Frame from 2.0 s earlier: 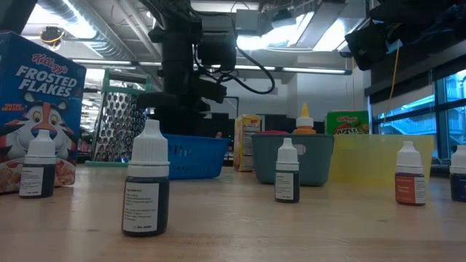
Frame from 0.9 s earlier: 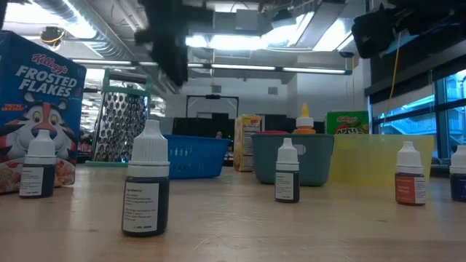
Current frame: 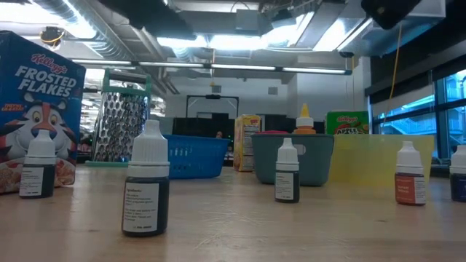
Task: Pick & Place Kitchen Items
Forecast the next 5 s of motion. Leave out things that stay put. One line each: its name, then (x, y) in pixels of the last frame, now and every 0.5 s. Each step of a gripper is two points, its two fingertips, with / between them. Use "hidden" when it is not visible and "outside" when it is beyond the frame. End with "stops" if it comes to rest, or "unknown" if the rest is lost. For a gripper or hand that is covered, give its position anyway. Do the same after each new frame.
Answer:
small dropper bottle with blue label: (462, 175) (462, 175) (462, 175) (462, 175) (462, 175) (463, 176) (465, 174) (436, 136) (356, 83) (324, 98) (304, 110)
robot's left gripper: (194, 38)/(190, 32) (192, 44)/(185, 36) (197, 29)/(191, 17) (197, 30)/(191, 18) (197, 28)/(189, 14) (195, 24)/(185, 8) (194, 20)/(181, 3) (194, 20)/(181, 3) (193, 19)/(179, 0) (190, 15)/outside (190, 15)/outside
robot's right gripper: outside/(380, 4) (457, 68)/(425, 88) outside/(441, 140) outside/(451, 158) outside/(451, 179) outside/(461, 180) outside outside/(462, 138) (355, 81)/(351, 84) (316, 83)/(311, 85) (307, 108)/(299, 106)

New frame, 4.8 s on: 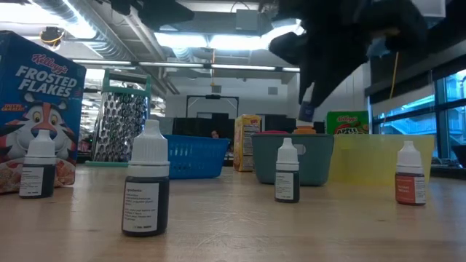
small dropper bottle with blue label: (307, 107) (299, 115) (291, 136) (287, 141) hidden hidden hidden hidden hidden hidden hidden
robot's left gripper: (190, 15)/outside (191, 14)/outside (190, 15)/outside (190, 15)/outside (192, 11)/outside (194, 5)/outside (194, 5)/outside (194, 6)/outside (193, 7)/outside (191, 13)/outside (191, 13)/outside
robot's right gripper: (311, 106)/(304, 105) (302, 118)/(294, 116) (296, 139)/(287, 138) (291, 144)/(283, 143) (290, 154)/(282, 153) (299, 165)/(290, 164) (297, 168)/(288, 167) (299, 171)/(284, 169) (297, 170)/(282, 168) (295, 169)/(277, 166) (301, 164)/(277, 160)

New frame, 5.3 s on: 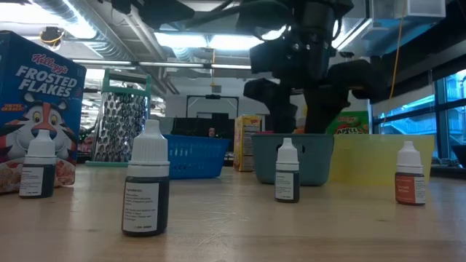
robot's left gripper: (191, 13)/outside (191, 13)/outside (191, 13)/outside (191, 15)/outside (184, 17)/(174, 1) (172, 23)/(163, 9) (157, 47)/(152, 40) (155, 51)/(148, 44) (153, 51)/(145, 43) (149, 48)/(139, 40) (148, 51)/(138, 43)
robot's right gripper: (305, 153)/(281, 149) (303, 138)/(281, 132) (306, 128)/(289, 118) (297, 119)/(284, 106) (278, 40)/(280, 27) (256, 36)/(267, 42) (238, 58)/(250, 66) (236, 65)/(248, 72) (231, 62)/(252, 74) (232, 86)/(253, 95) (222, 77)/(240, 90)

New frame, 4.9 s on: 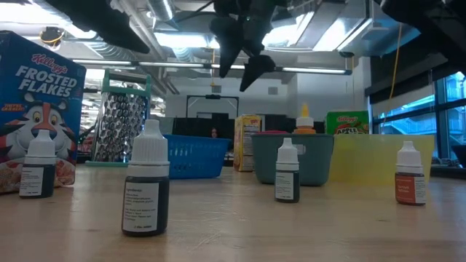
yellow Pops cereal box: (248, 143) (248, 143) (248, 143) (248, 143) (248, 143) (248, 143) (248, 143) (248, 143) (248, 143) (248, 143) (248, 127)
robot's right gripper: (222, 77)/(241, 90) (232, 89)/(252, 91) (229, 92)/(250, 96) (231, 112)/(252, 115) (231, 117)/(253, 121) (233, 121)/(255, 123) (234, 123)/(256, 125) (236, 124)/(254, 125) (238, 136)/(255, 136) (240, 136)/(253, 136) (243, 136)/(253, 136)

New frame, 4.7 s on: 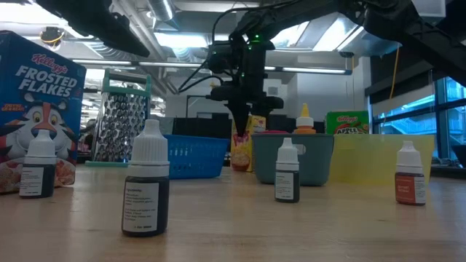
yellow Pops cereal box: (248, 143) (249, 119) (249, 94) (249, 69) (265, 20) (312, 1) (363, 19) (377, 65) (369, 96) (363, 112) (360, 123)
robot's left gripper: (148, 54)/(137, 47) (148, 54)/(137, 47) (147, 55)/(137, 47) (147, 54)/(137, 47) (148, 54)/(138, 46) (148, 54)/(138, 46) (150, 51)/(141, 41) (159, 36)/(151, 24) stops
robot's right gripper: (241, 136)/(253, 136) (243, 133)/(253, 134) (245, 94)/(252, 97) (247, 60)/(253, 64) (267, 7)/(269, 16) outside outside (375, 67)/(369, 72) (364, 86)/(358, 90) (361, 106)/(354, 108) (358, 118)/(352, 119)

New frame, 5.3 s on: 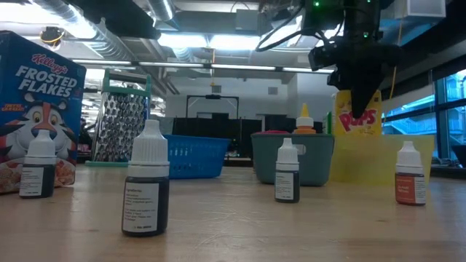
yellow Pops cereal box: (358, 126) (359, 129) (361, 141) (360, 141) (361, 141) (361, 141) (360, 142) stops
robot's right gripper: (356, 118)/(349, 119) (358, 122)/(351, 123) (358, 134)/(351, 133) (358, 134)/(351, 133) (358, 134)/(351, 133) (356, 134)/(348, 133) (346, 133)/(340, 132) (344, 132)/(337, 132) (343, 132)/(337, 132) (350, 133)/(343, 133) (364, 134)/(358, 134)

